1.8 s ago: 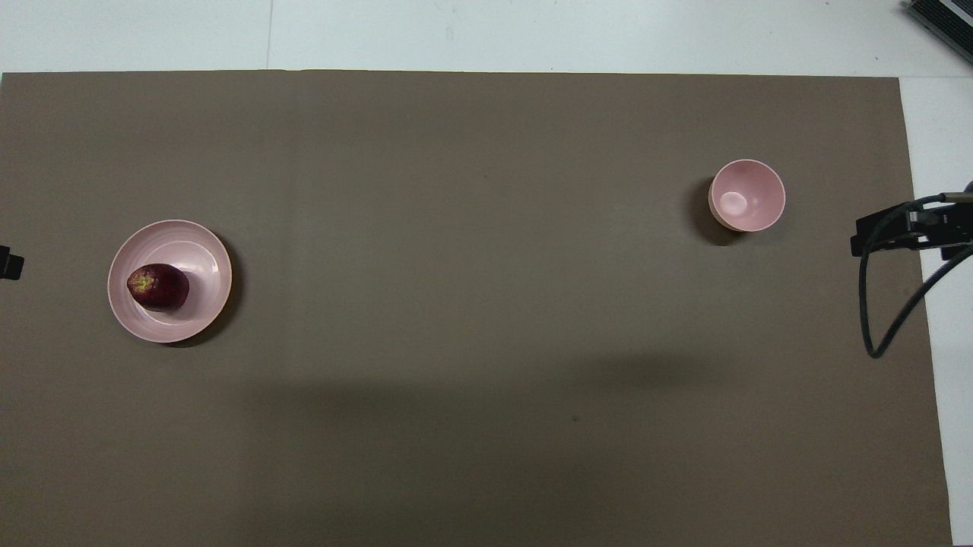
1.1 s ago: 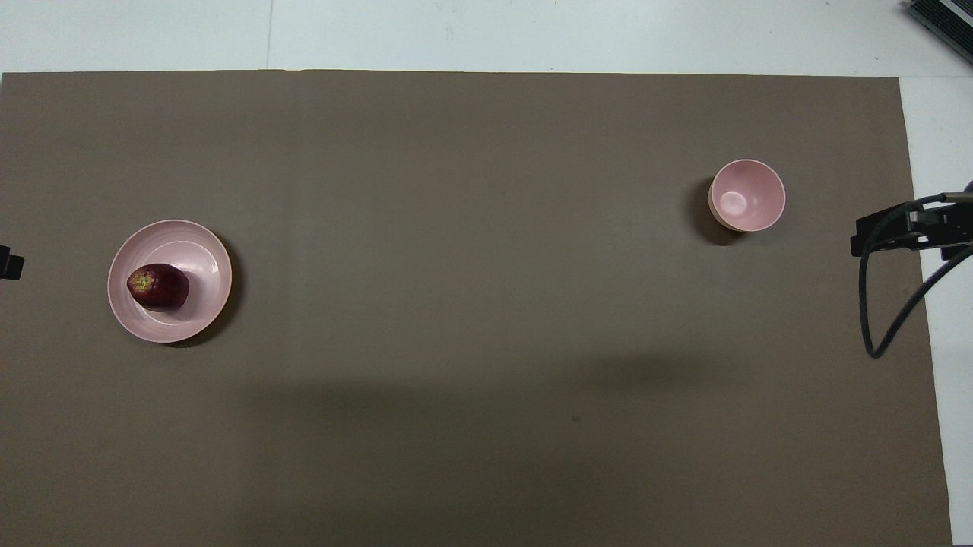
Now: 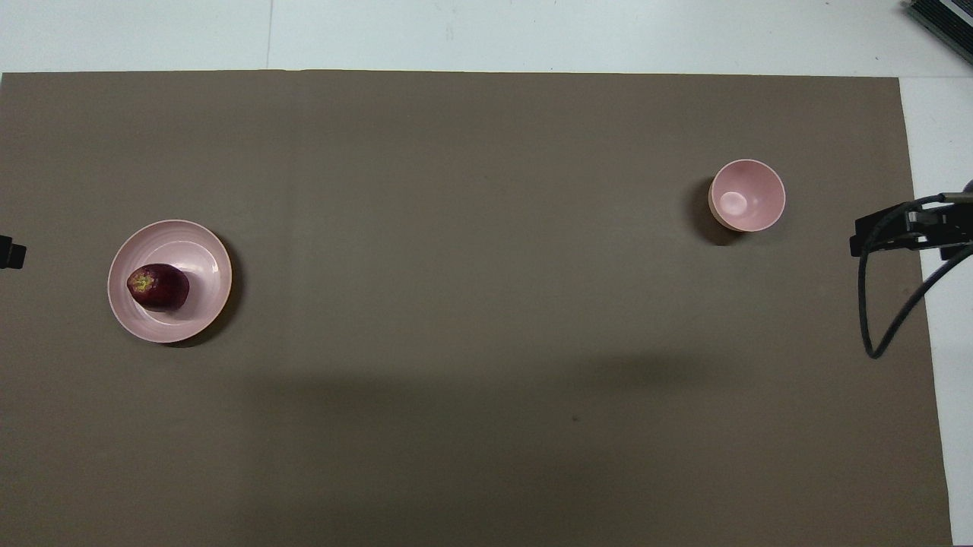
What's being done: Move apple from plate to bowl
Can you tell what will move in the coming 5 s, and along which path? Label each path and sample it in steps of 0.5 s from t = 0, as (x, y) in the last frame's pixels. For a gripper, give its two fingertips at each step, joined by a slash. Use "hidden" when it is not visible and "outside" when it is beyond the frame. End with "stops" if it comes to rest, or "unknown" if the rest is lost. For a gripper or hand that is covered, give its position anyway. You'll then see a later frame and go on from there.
dark red apple: (158, 287) (158, 287) (158, 287) (158, 287) (158, 287) (157, 285) (152, 274) (167, 261) (240, 253) (339, 247) (415, 256)
robot's left gripper: (11, 256)/outside (25, 249)/outside (92, 254)/(18, 244) (145, 262)/(82, 252) (164, 269)/(105, 261) (174, 278)/(122, 270) (168, 268)/(126, 261) (165, 252)/(120, 245) (240, 238)/(203, 242) (349, 219)/(317, 235) (424, 234)/(390, 251)
robot's right gripper: (943, 250)/(858, 247) (943, 250)/(858, 247) (943, 251)/(858, 248) (949, 252)/(862, 250) (948, 252)/(861, 250) (887, 278)/(809, 257) (764, 321)/(704, 273) (647, 334)/(609, 268) (559, 327)/(536, 256) (491, 322)/(482, 254) (478, 303)/(476, 238)

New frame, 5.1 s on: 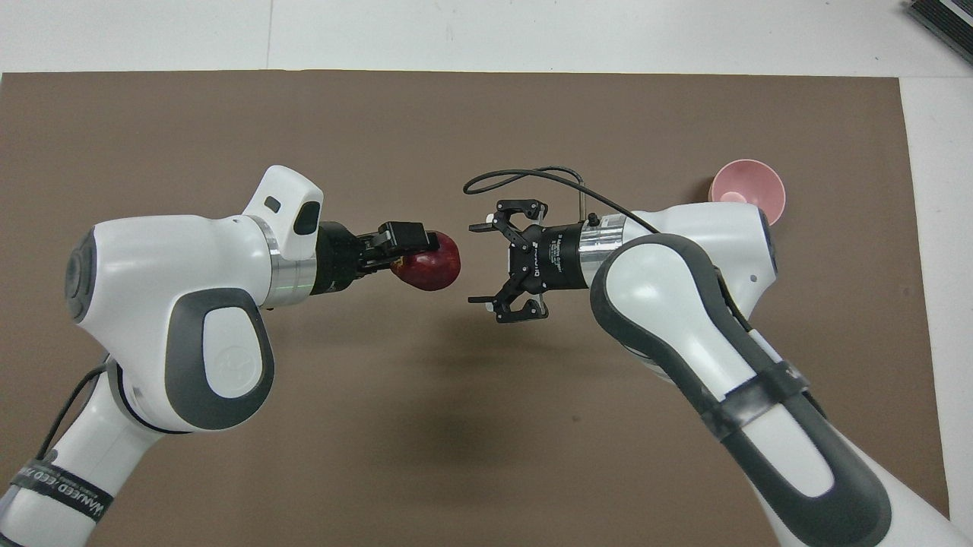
dark red apple: (427, 261) (441, 269) (441, 268) (440, 265) (441, 263) (446, 260) (510, 229) (604, 217) (700, 208) (755, 194) (746, 201)
robot's left gripper: (432, 239)/(398, 255) (446, 245)/(412, 260) (445, 243)/(411, 259) (445, 243)/(410, 258) (446, 242)/(407, 260) (409, 252)/(357, 266) (301, 242)/(237, 242) (247, 228)/(175, 223) (142, 223)/(57, 214) (85, 236)/outside (83, 243)/outside
robot's right gripper: (472, 296)/(472, 231) (458, 292)/(456, 228) (445, 295)/(443, 230) (432, 293)/(432, 238) (433, 292)/(432, 237) (441, 291)/(437, 236) (515, 252)/(502, 201) (601, 233)/(574, 192) (714, 215)/(675, 189) (783, 194)/(744, 175) (762, 205)/(723, 187)

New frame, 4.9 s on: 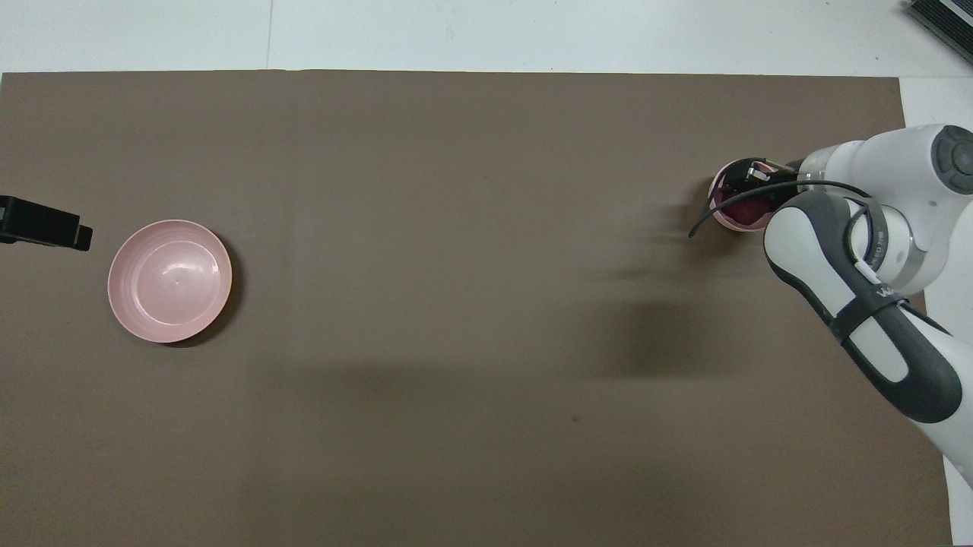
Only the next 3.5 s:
robot's left gripper: (79, 238)/outside (83, 263)/outside (82, 266)/outside stops
robot's right gripper: (763, 204)/(725, 187) (779, 201)/(730, 183) (835, 202)/(772, 192) (873, 222)/(797, 221) (911, 270)/(827, 268) (931, 278)/(846, 273) stops

